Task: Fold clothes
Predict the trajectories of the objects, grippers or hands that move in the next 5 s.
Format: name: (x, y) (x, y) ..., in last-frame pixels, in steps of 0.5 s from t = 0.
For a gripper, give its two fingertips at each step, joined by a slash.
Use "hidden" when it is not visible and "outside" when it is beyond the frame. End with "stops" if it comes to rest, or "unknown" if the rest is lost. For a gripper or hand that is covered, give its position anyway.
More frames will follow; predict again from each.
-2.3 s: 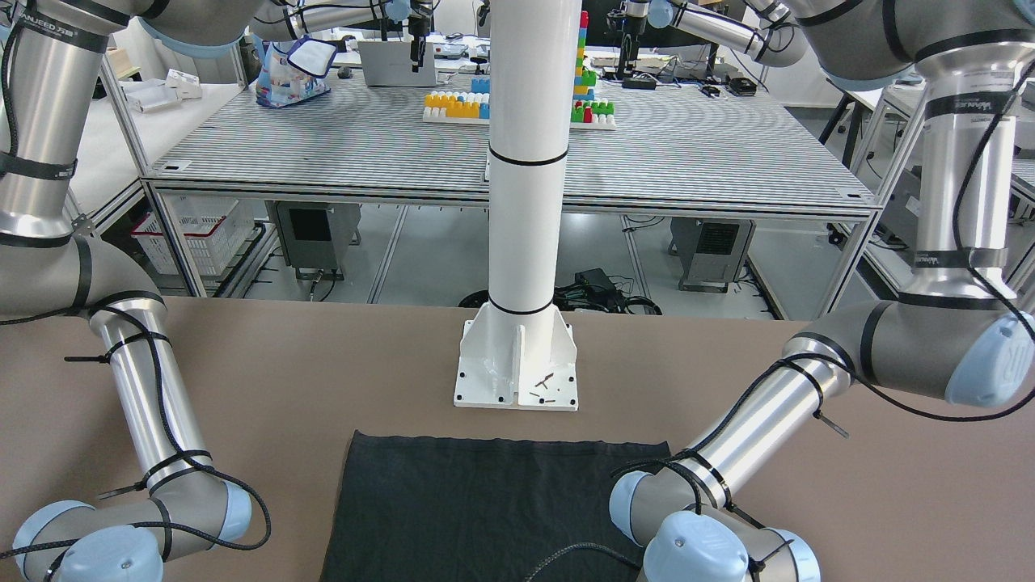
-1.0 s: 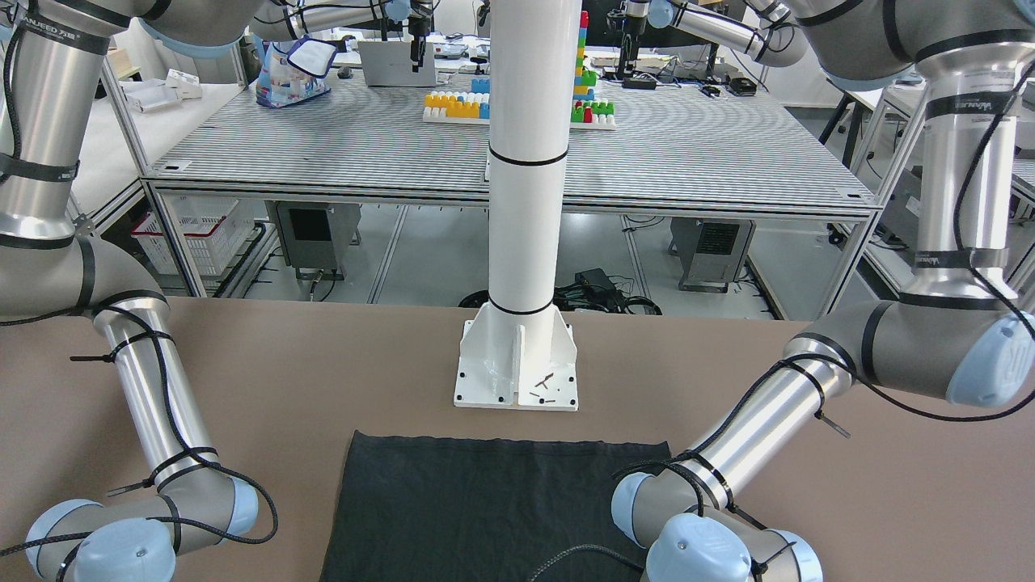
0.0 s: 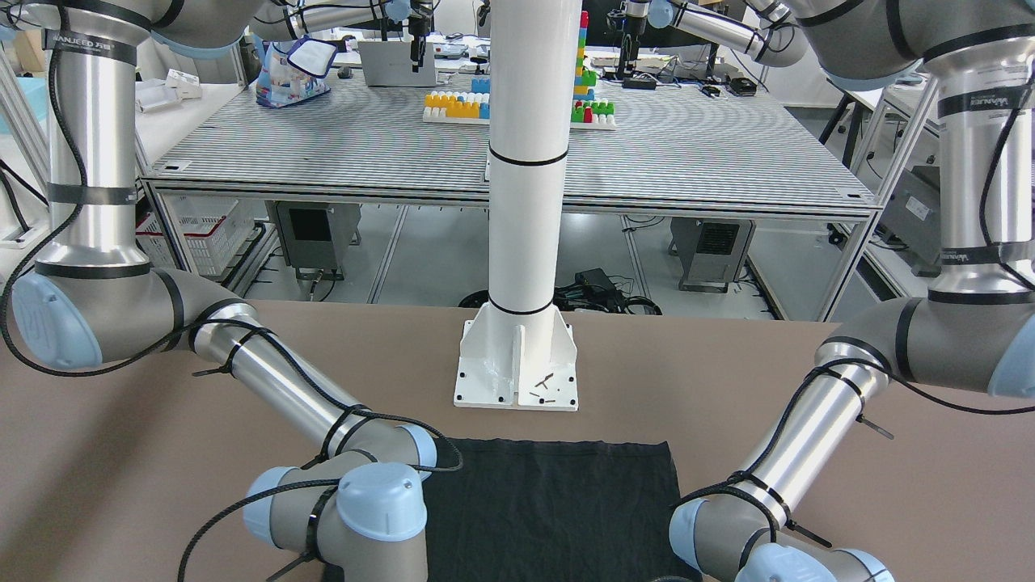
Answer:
left gripper: outside outside outside outside outside outside outside (362, 451)/(405, 449) (350, 444)/(393, 442) stops
right gripper: outside outside outside outside outside outside outside (620, 449)/(664, 452) (640, 446)/(681, 450) (652, 445)/(689, 449) (653, 446)/(682, 449)

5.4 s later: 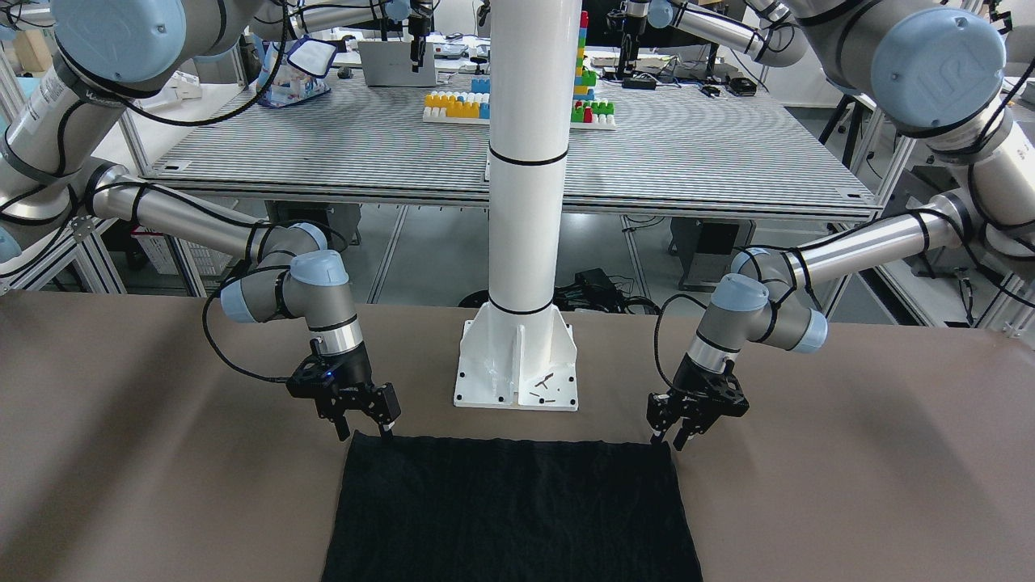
left gripper: (344, 440)/(388, 438) (344, 440)/(388, 438) (342, 439)/(384, 439) (337, 439)/(378, 440) (335, 438)/(371, 441) (345, 439)/(368, 440) (351, 439)/(367, 439) (355, 438)/(366, 438) (358, 436)/(364, 436) (346, 430)/(353, 429) (334, 424)/(341, 422)
right gripper: (653, 446)/(676, 449) (656, 446)/(674, 449) (657, 447)/(670, 449) (657, 447)/(665, 449) (657, 448)/(661, 449) (657, 448)/(661, 449) (654, 445)/(659, 447) (651, 441)/(656, 443) (650, 438)/(654, 440) (659, 441)/(665, 442) (669, 443)/(675, 445)

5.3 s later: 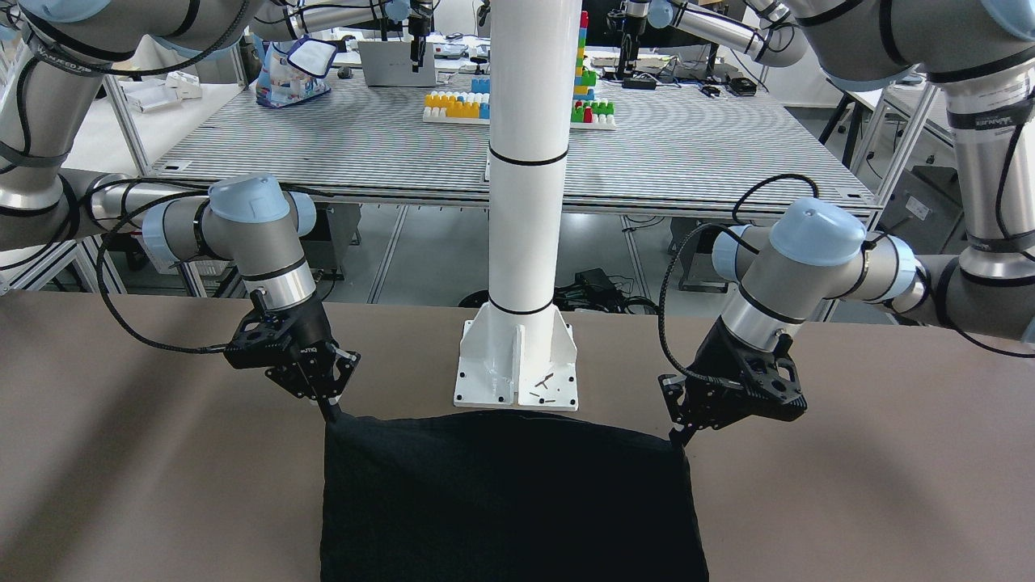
black T-shirt: (509, 501) (514, 481) (519, 461) (521, 464) (519, 499) (518, 521) (517, 538) (514, 541) stops
left gripper: (328, 420)/(335, 419) (350, 373)/(356, 371) (371, 326)/(378, 324) (369, 339)/(375, 337) (336, 428)/(342, 427) (319, 478)/(326, 477) (307, 516)/(314, 514) outside outside outside outside
right gripper: (674, 445)/(681, 446) (668, 391)/(673, 393) (661, 338)/(666, 340) (660, 354)/(665, 357) (665, 433)/(671, 436) outside outside outside outside outside outside

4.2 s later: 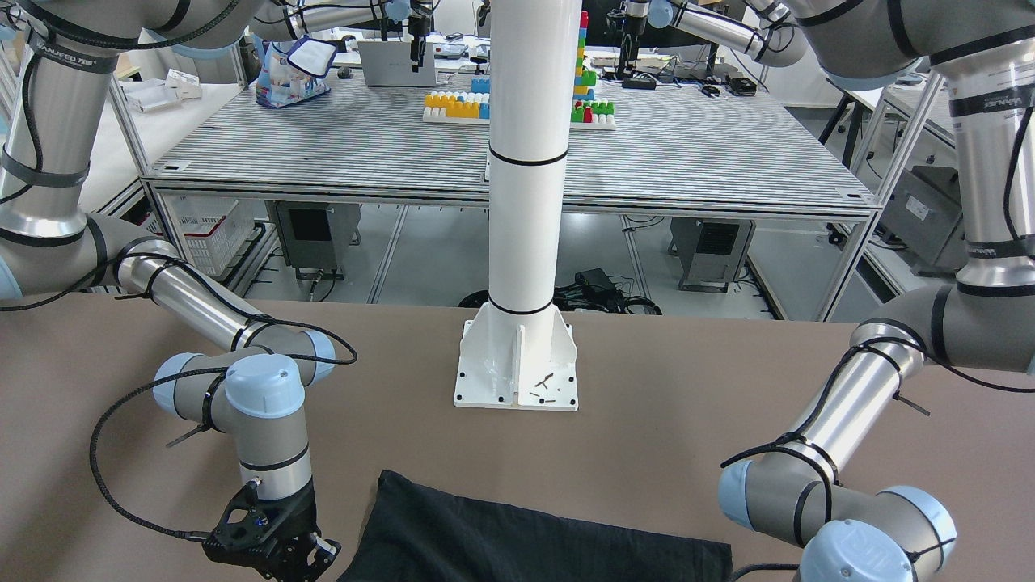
black T-shirt: (511, 545) (511, 545) (511, 545) (511, 545) (511, 545) (506, 544) (501, 543) (510, 544) (524, 546) (536, 551) (543, 553)
right gripper: outside outside outside outside (712, 553)/(755, 577) (720, 563)/(750, 579) (729, 573)/(744, 580) outside outside outside outside

